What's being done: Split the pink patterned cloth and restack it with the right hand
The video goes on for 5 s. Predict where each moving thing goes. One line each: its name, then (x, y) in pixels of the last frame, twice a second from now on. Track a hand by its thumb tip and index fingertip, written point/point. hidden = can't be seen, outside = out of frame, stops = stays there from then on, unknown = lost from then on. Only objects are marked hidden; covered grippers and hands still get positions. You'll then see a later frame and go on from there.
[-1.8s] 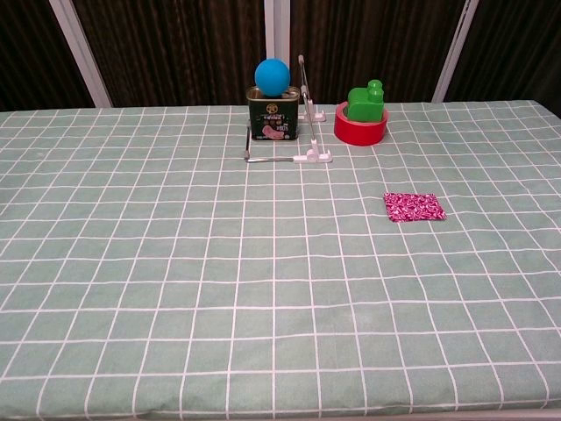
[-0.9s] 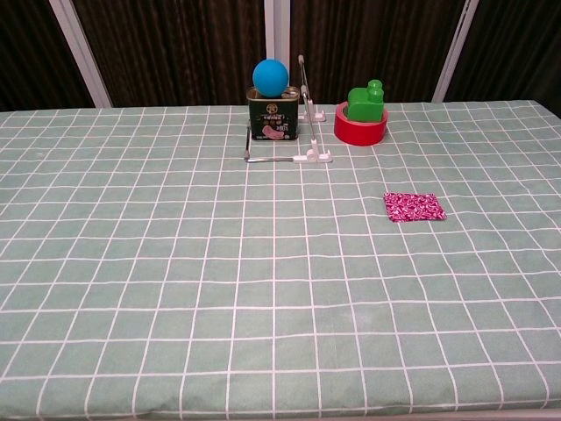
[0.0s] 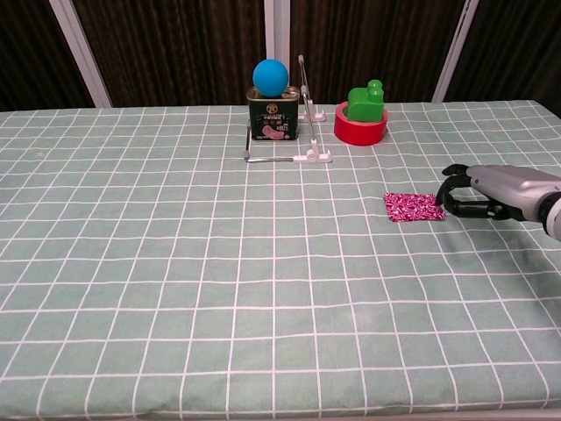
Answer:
pink patterned cloth piece: (414, 207) (380, 210) (349, 214) (331, 219) stops
pink patterned cloth piece: (414, 207) (413, 208) (414, 208) (417, 208) (418, 211) (423, 227) (426, 235) (429, 239) stops
right robot hand: (444, 194)/(437, 203) (401, 198)/(396, 207) (371, 199)/(368, 206) (382, 193)/(377, 200) (421, 194)/(415, 202) (431, 211)/(421, 218) (438, 207)/(428, 213) (430, 224)/(421, 228) (425, 205)/(420, 196) (421, 214)/(413, 192) (418, 222)/(407, 189)

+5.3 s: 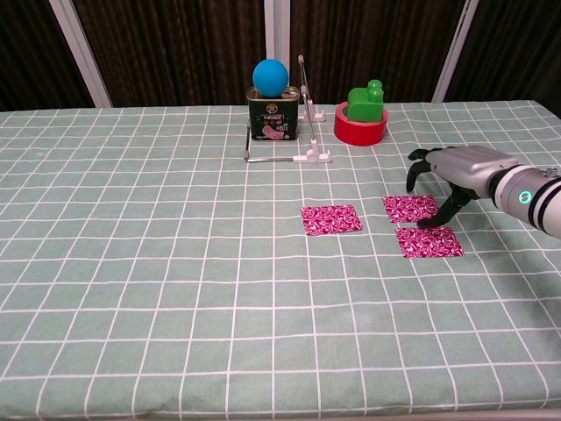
pink patterned cloth piece: (414, 208) (413, 208) (397, 195) (336, 203) (322, 211) (323, 215) stops
right robot hand: (419, 224)/(409, 191) (415, 223)/(409, 193) (398, 208)/(395, 181) (340, 217)/(335, 189) (323, 224)/(321, 197) (325, 227)/(323, 200) (355, 231)/(352, 204) (414, 236)/(412, 209) (426, 254)/(421, 221) (430, 261)/(420, 223) (433, 258)/(421, 222)

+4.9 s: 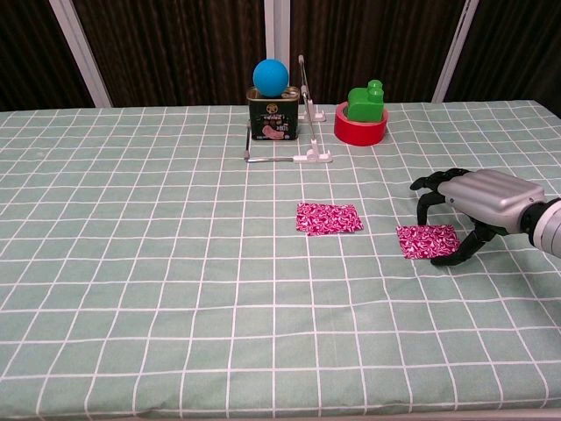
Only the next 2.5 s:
pink patterned cloth piece: (430, 241) (431, 228) (357, 215) (329, 217) stops
right robot hand: (432, 261)/(422, 225) (435, 246)/(421, 210) (361, 232)/(351, 198) (333, 232)/(323, 200) (374, 209)/(362, 171) (439, 175)/(424, 131)

